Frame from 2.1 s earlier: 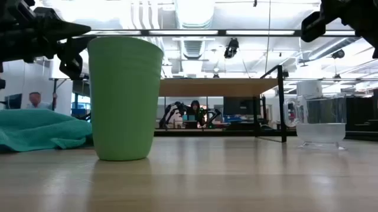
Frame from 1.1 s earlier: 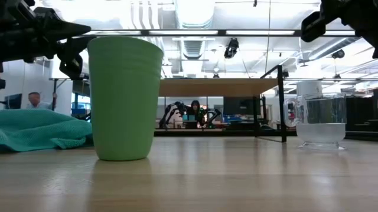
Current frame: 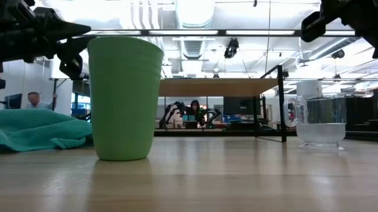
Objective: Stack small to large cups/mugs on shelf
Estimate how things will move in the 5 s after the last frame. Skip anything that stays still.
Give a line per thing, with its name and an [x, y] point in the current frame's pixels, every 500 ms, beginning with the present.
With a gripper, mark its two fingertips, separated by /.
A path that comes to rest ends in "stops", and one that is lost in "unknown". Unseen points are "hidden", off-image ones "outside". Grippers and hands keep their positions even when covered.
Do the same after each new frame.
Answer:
robot's left gripper: [95, 43]/[90, 35] [95, 43]/[91, 36] [100, 40]/[98, 33] [101, 13]/[98, 5] outside outside outside outside outside outside outside
robot's right gripper: outside outside outside outside outside outside outside [324, 34]/[318, 46] [316, 79]/[311, 84] [303, 86]/[299, 89] [301, 97]/[296, 99]

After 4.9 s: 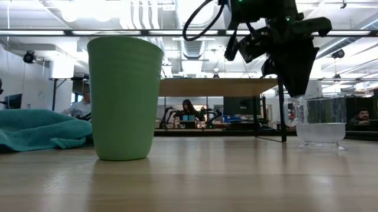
clear glass mug: [319, 121] [318, 121] [317, 121] [309, 107] [281, 68] [247, 28] [244, 36] [243, 49] [244, 59] [245, 62] [245, 65]
robot's right gripper: [301, 95]/[296, 98] [298, 98]/[293, 101] [304, 108]/[301, 109] [302, 109]/[302, 109] [271, 58]/[271, 58] [243, 20]/[243, 20] [243, 31]/[243, 31] [246, 44]/[246, 44] [242, 61]/[242, 61] stops

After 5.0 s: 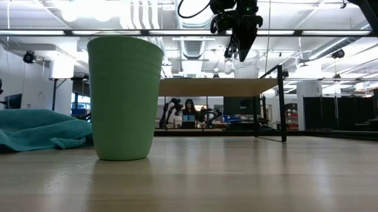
robot's right gripper: [242, 61]/[242, 61] [239, 57]/[239, 57] [237, 53]/[237, 54] [239, 23]/[238, 24] outside outside outside outside outside outside outside

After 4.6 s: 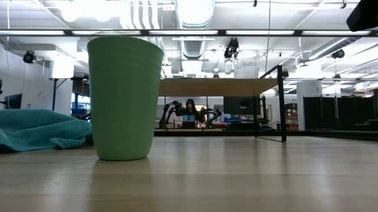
yellow mug: hidden hidden hidden hidden hidden hidden hidden hidden [267, 2] [237, 1] [215, 17]
robot's right gripper: outside outside outside outside outside outside outside outside [328, 9]/[328, 9] outside [226, 13]/[226, 13]

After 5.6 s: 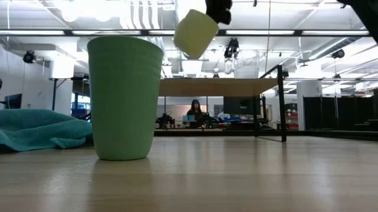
yellow mug: [196, 34] [200, 48] [202, 49] [202, 49] [201, 49] [201, 51] [200, 55] [200, 60] stops
robot's left gripper: outside [157, 17]/[157, 12] [176, 35]/[177, 31] [177, 40]/[178, 36] [177, 39]/[178, 34] [177, 40]/[178, 35] [176, 35]/[177, 30] [177, 39]/[178, 35] [180, 55]/[181, 51] [178, 51]/[179, 48] [178, 52]/[179, 49]
robot's right gripper: [205, 32]/[205, 32] [209, 44]/[209, 44] [211, 46]/[211, 46] [209, 47]/[209, 47] [209, 46]/[209, 46] [209, 47]/[209, 47] [206, 54]/[206, 54] [208, 59]/[208, 59] stops

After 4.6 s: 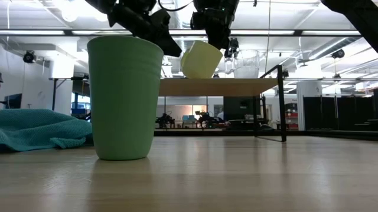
robot's left gripper: [178, 52]/[179, 49] [178, 52]/[180, 49] [182, 53]/[183, 50] [184, 54]/[185, 51] [184, 54]/[184, 53] [184, 58]/[184, 58] [183, 62]/[183, 61] [182, 66]/[182, 65] stops
robot's right gripper: [209, 58]/[209, 58] [208, 58]/[208, 58] [208, 58]/[208, 58] [208, 58]/[208, 58] [208, 58]/[208, 58] [208, 58]/[208, 58] [206, 57]/[206, 57] [205, 56]/[206, 57] [205, 56]/[205, 56] [202, 54]/[202, 55] [202, 53]/[203, 55]

